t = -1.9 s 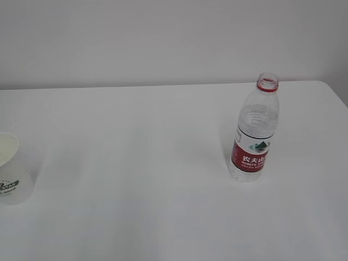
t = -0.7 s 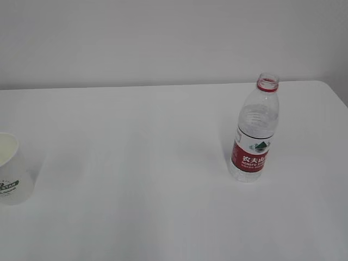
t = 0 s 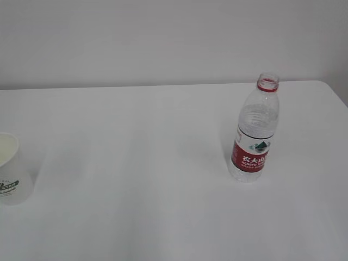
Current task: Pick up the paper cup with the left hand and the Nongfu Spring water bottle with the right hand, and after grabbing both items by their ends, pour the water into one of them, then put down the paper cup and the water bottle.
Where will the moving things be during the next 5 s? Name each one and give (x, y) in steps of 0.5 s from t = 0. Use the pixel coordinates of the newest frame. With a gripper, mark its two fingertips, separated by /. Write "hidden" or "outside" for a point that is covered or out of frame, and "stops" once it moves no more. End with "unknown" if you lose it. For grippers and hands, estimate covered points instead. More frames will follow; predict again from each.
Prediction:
robot's right gripper: outside outside outside outside outside outside outside (324, 117)/outside (306, 140)/(337, 132) (296, 155)/(324, 147) (290, 159)/(318, 152)

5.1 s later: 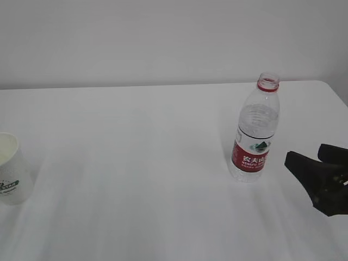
white paper cup: (8, 169) (8, 169) (8, 169) (8, 169) (8, 169) (8, 169) (8, 169) (8, 169) (6, 169) (13, 164) (15, 162)
robot's left gripper: outside outside outside outside/(3, 154) outside outside outside/(2, 163) outside outside/(8, 165) outside/(4, 158) outside/(0, 154)

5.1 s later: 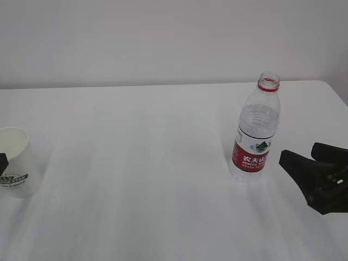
white paper cup: (15, 162) (15, 162) (15, 162) (15, 162) (15, 162) (15, 162) (17, 160) (19, 158) (20, 156) stops
robot's left gripper: outside/(2, 159) outside/(11, 169) outside/(15, 185) outside/(28, 210) outside/(32, 202) outside/(30, 188) (1, 181)/(35, 182) (3, 170)/(37, 171) (8, 167)/(42, 168) (8, 160)/(41, 160) (10, 160)/(39, 160)

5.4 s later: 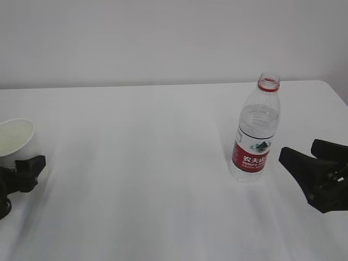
white paper cup: (19, 153) (36, 154) (56, 159) (67, 165) (75, 179) (80, 192) (87, 195) (101, 196) (107, 198) stops
robot's left gripper: (12, 160)/(40, 160) (31, 160)/(57, 162) (57, 162)/(78, 170) (76, 173)/(92, 187) (83, 183)/(95, 200) (88, 194)/(97, 215) (98, 189)/(105, 214) (113, 192)/(120, 218) (114, 200)/(121, 227) stops
robot's right gripper: (284, 156)/(311, 148) (284, 156)/(311, 148) (286, 155)/(314, 146) (288, 157)/(316, 149) (288, 160)/(316, 152) (288, 161)/(316, 152) (288, 162)/(316, 151) (294, 159)/(323, 148) (281, 172)/(309, 161) (266, 179)/(294, 170) (259, 155)/(287, 147)

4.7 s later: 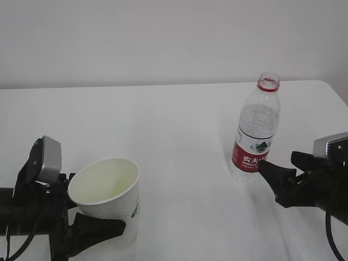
white paper cup: (108, 200) (107, 197) (107, 195) (107, 195) stops
clear water bottle with red label: (255, 130) (255, 130) (255, 130) (254, 130) (247, 125) (247, 125) (247, 125) (247, 125) (247, 126) (244, 127) (244, 127)
robot's left gripper: (113, 199)/(121, 225) (111, 199)/(120, 224) (112, 193)/(121, 218) stops
robot's right gripper: (262, 168)/(291, 159) (254, 157)/(282, 148) (245, 158)/(270, 149) (238, 153)/(262, 144) (232, 147)/(255, 138) (230, 147)/(255, 137) (231, 146)/(254, 138) (228, 141)/(253, 131) (227, 141)/(252, 131) (228, 141)/(246, 133) (228, 141)/(246, 133)

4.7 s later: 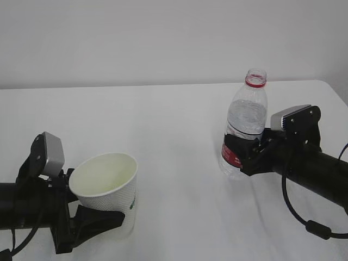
white paper cup: (107, 194) (108, 191) (129, 184) (147, 185) (164, 188) (178, 186) (184, 186) (190, 185) (198, 181) (201, 181) (210, 190)
clear water bottle with red label: (244, 127) (245, 127) (257, 117) (267, 112) (271, 114) (273, 116) (275, 117) (274, 119) (273, 120) (271, 122) (270, 126)
robot's left gripper: (110, 193)/(120, 217) (112, 190)/(121, 214) (133, 184)/(143, 210) (150, 182)/(160, 209) (165, 196)/(175, 225) (178, 187)/(190, 214) (179, 184)/(190, 211) (191, 186)/(203, 214) (196, 180)/(209, 208) (196, 180)/(209, 207) (205, 191)/(218, 221)
robot's right gripper: (228, 141)/(246, 133) (229, 141)/(247, 133) (238, 127)/(257, 117) (248, 133)/(268, 122) (253, 134)/(274, 122) (255, 137)/(276, 124) (256, 138)/(277, 124) (256, 139)/(277, 124) (258, 143)/(277, 126) (258, 144)/(277, 125) (261, 150)/(278, 128)

